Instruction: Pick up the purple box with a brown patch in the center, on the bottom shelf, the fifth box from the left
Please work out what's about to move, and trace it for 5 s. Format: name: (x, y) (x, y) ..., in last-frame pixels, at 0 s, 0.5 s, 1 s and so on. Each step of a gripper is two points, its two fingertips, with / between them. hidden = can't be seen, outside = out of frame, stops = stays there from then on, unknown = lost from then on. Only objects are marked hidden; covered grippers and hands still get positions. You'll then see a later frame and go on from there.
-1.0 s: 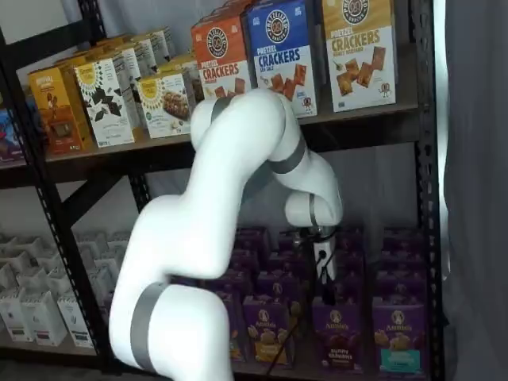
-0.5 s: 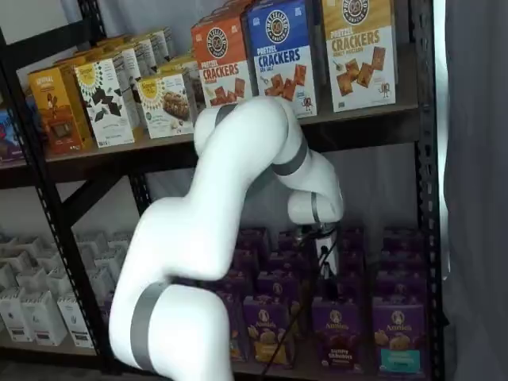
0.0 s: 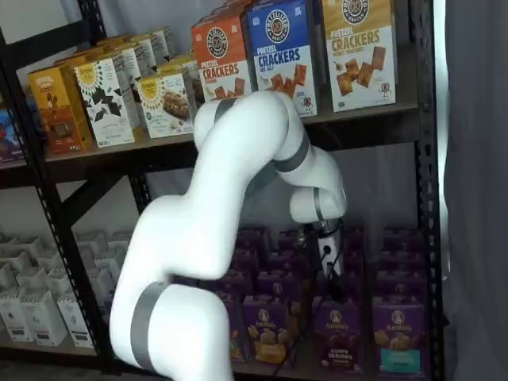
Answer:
purple Annie's box with brown patch: (337, 334) (337, 334) (337, 334) (337, 334) (337, 334) (337, 334) (337, 334) (337, 334) (336, 334) (330, 335) (318, 338)
gripper: (337, 295)/(339, 271) (335, 302)/(338, 279) (335, 310)/(338, 287) (336, 318)/(339, 295) (338, 321)/(340, 300) (340, 318)/(341, 303) (340, 318)/(341, 305) (339, 317)/(340, 308) (339, 318)/(340, 309) (332, 317)/(333, 309) (324, 321)/(325, 313)

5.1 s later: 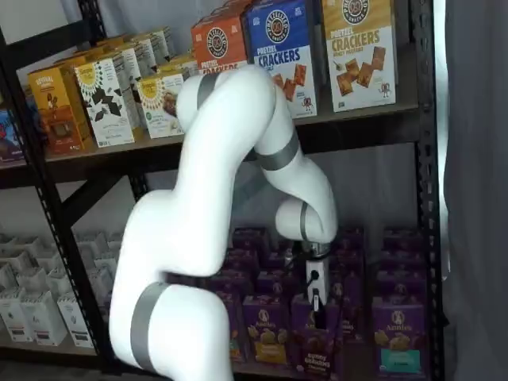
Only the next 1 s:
purple Annie's box with brown patch: (316, 339) (305, 344) (294, 339)
gripper: (321, 323)/(322, 314) (308, 327)/(310, 319) (298, 323)/(300, 314)

